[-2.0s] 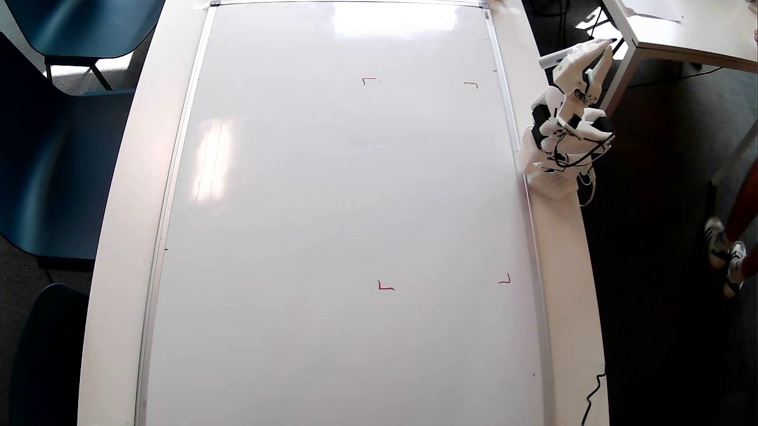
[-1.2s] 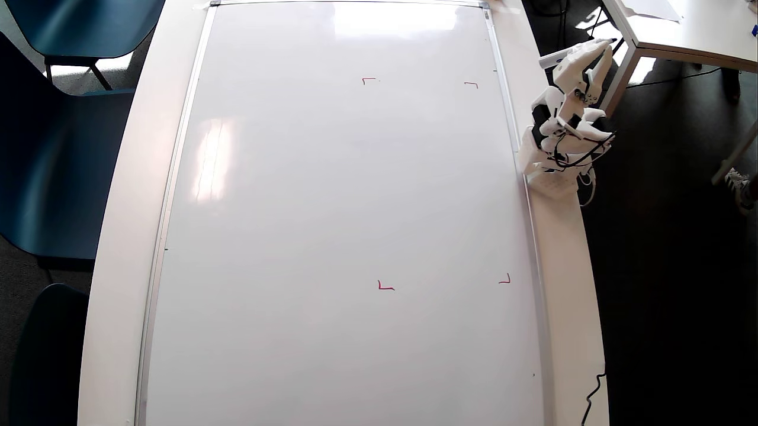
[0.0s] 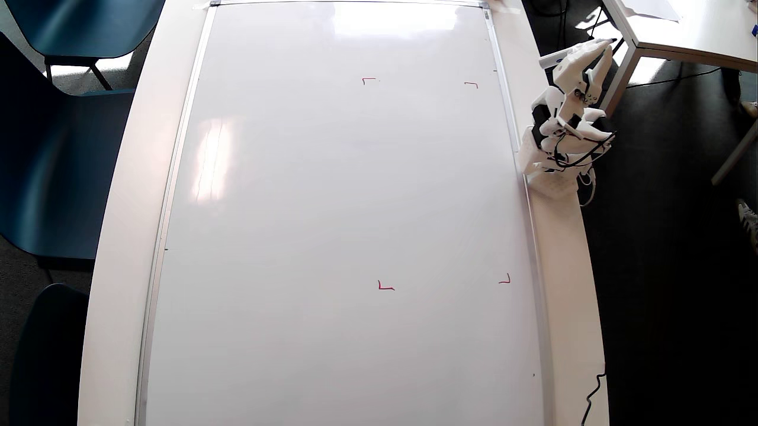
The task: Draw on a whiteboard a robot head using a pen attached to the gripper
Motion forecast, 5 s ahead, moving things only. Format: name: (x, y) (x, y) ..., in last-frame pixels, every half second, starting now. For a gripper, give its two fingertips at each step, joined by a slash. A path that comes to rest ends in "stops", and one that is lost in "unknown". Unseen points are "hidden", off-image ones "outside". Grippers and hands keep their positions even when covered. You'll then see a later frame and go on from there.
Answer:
white marker pen: (578, 51) (534, 53) (489, 56) (439, 64) (464, 101) (442, 104) (424, 119) (407, 134) (394, 146) (399, 146) (404, 146)
gripper: (612, 46)/(612, 46) (606, 44)/(606, 44) (561, 36)/(562, 36) (410, 68)/(410, 68) (459, 138)/(458, 138) (423, 139)/(423, 139) (398, 163)/(398, 163) (394, 172)/(394, 171) (395, 179)/(395, 179) (397, 180)/(397, 180) (406, 179)/(406, 179)

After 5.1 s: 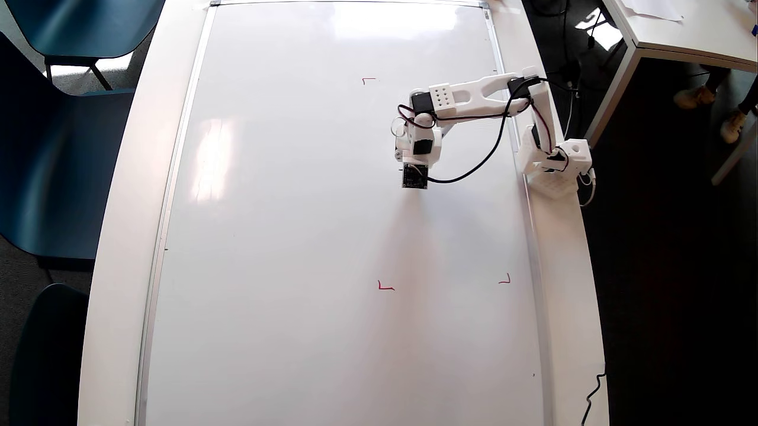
white marker pen: (405, 146) (422, 143) (437, 140) (449, 137) (454, 136) (458, 125) (455, 113) (452, 101) (448, 87) (444, 74) (436, 68)
gripper: (411, 179)/(411, 179) (427, 175)/(427, 174) (442, 167)/(442, 167) (453, 170)/(453, 170) (456, 170)/(456, 169) (462, 159)/(462, 158) (463, 147)/(463, 147) (453, 132)/(453, 132) (448, 118)/(448, 118) (444, 101)/(444, 101) (436, 97)/(436, 97)

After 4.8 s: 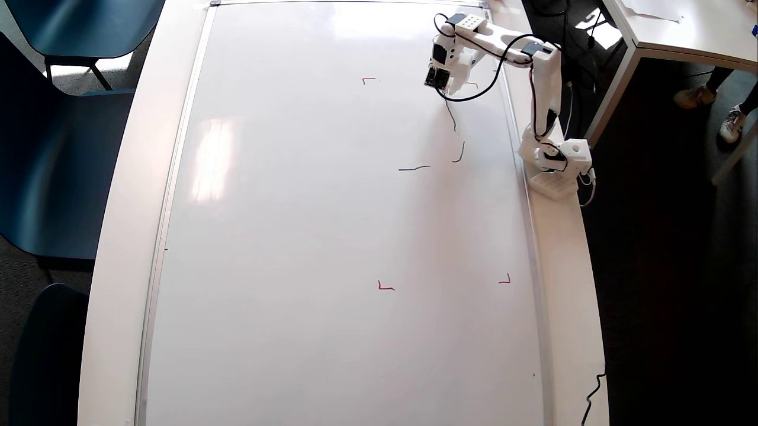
white marker pen: (442, 67) (426, 70) (409, 67) (390, 74) (385, 84) (383, 101) (381, 118) (385, 133) (388, 139) (391, 138) (395, 136)
gripper: (441, 95)/(441, 95) (425, 101)/(425, 101) (409, 101)/(409, 100) (391, 108)/(391, 108) (384, 121)/(384, 121) (383, 139)/(383, 138) (386, 156)/(386, 156) (387, 167)/(387, 167) (394, 173)/(394, 172) (398, 176)/(398, 175) (406, 177)/(406, 177)

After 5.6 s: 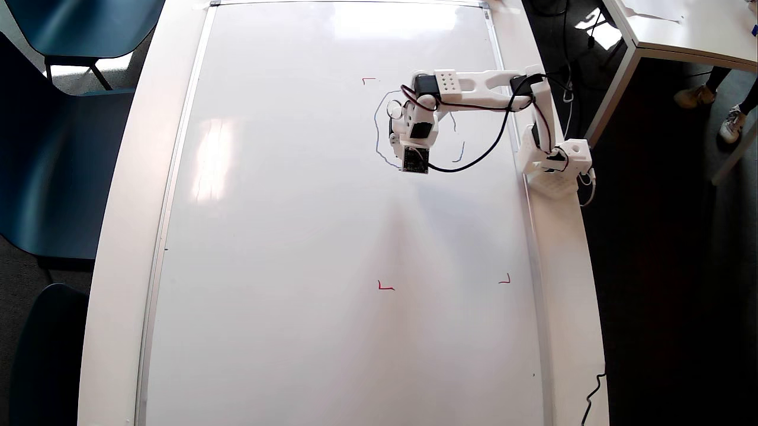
gripper: (399, 167)/(399, 167) (413, 154)/(413, 153) (419, 159)/(419, 159) (417, 162)/(417, 161) (415, 163)/(415, 163) (406, 163)/(406, 163) (403, 154)/(403, 154) (413, 153)/(413, 153) (417, 157)/(417, 157) stops

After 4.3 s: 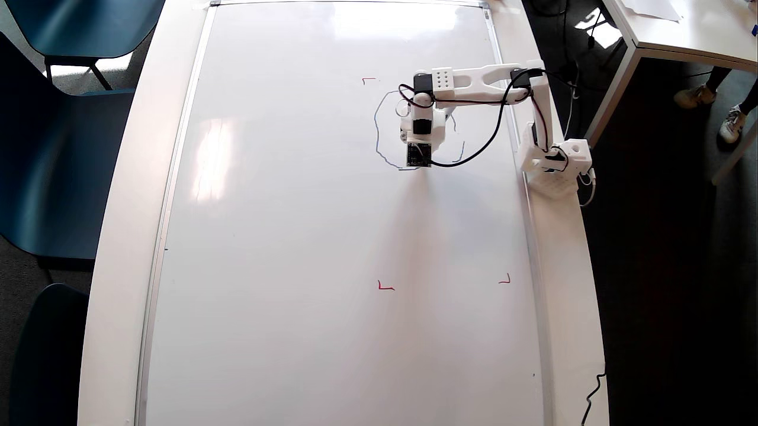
white marker pen: (409, 131) (406, 133) (406, 121) (407, 105) (407, 89) (402, 95) (400, 95) (402, 90) (405, 88) (409, 88) (410, 94)
gripper: (417, 160)/(417, 160) (413, 161)/(413, 161) (414, 145)/(414, 145) (411, 110)/(411, 110) (409, 117)/(409, 117) (401, 122)/(401, 122) (400, 122)/(400, 122) (400, 117)/(400, 117) (403, 113)/(403, 113) (411, 115)/(411, 115) (413, 124)/(413, 124)

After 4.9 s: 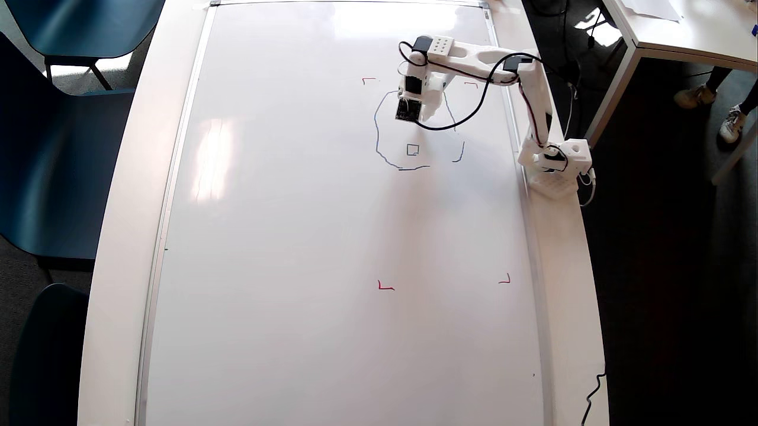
white marker pen: (411, 93) (408, 95) (405, 97) (402, 95) (411, 94) (437, 96) (432, 111) (429, 109) (425, 107) (425, 104) (428, 101)
gripper: (414, 121)/(414, 121) (411, 128)/(411, 128) (406, 125)/(406, 125) (401, 123)/(401, 123) (403, 114)/(403, 114) (440, 126)/(440, 125) (437, 139)/(437, 139) (433, 141)/(432, 141) (426, 138)/(426, 137) (427, 132)/(427, 132) (429, 127)/(429, 127)

